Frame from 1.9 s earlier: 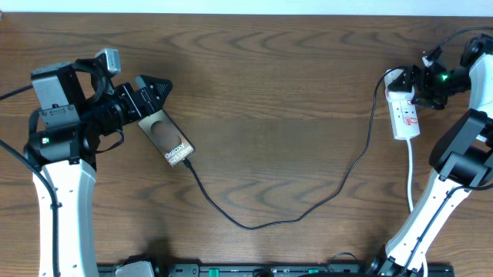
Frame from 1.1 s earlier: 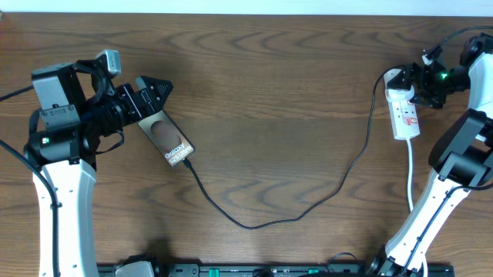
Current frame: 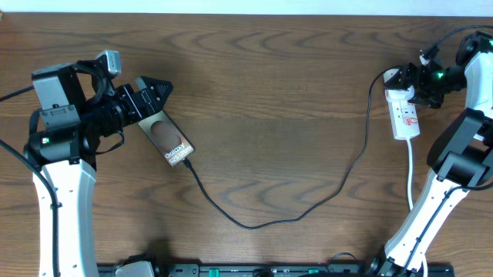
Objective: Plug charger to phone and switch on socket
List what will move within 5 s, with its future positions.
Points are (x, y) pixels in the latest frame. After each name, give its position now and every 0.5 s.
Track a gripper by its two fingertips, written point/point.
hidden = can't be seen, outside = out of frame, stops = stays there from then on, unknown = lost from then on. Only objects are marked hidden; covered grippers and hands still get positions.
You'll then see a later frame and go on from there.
robot's left gripper: (147, 95)/(171, 85) (147, 95)/(171, 85) (147, 96)/(171, 86) (148, 98)/(171, 87) (148, 98)/(171, 87) (148, 98)/(171, 87) (148, 98)/(171, 87) (148, 98)/(171, 87) (145, 109)/(170, 96) (140, 119)/(177, 117) (140, 139)/(181, 150)
robot's right gripper: (385, 86)/(407, 101) (386, 86)/(408, 102) (409, 82)/(438, 102) (429, 63)/(461, 86) (437, 51)/(472, 75) (440, 44)/(475, 68) (458, 46)/outside stops

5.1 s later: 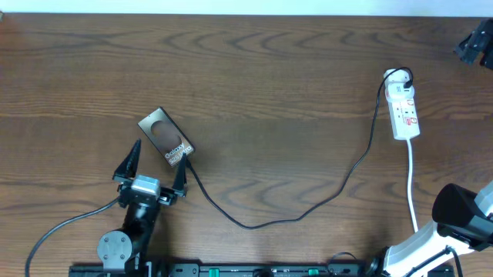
robot's left gripper: (144, 143)/(184, 154) (139, 155)/(175, 158) (131, 158)/(167, 157) stops
robot's right gripper: (459, 47)/outside (459, 47)/outside (459, 47)/outside (459, 47)/outside (459, 47)/outside (467, 40)/outside (399, 32)/(445, 37) (371, 92)/(416, 90) (360, 144)/(403, 140) (360, 157)/(402, 157) (357, 158)/(400, 155)

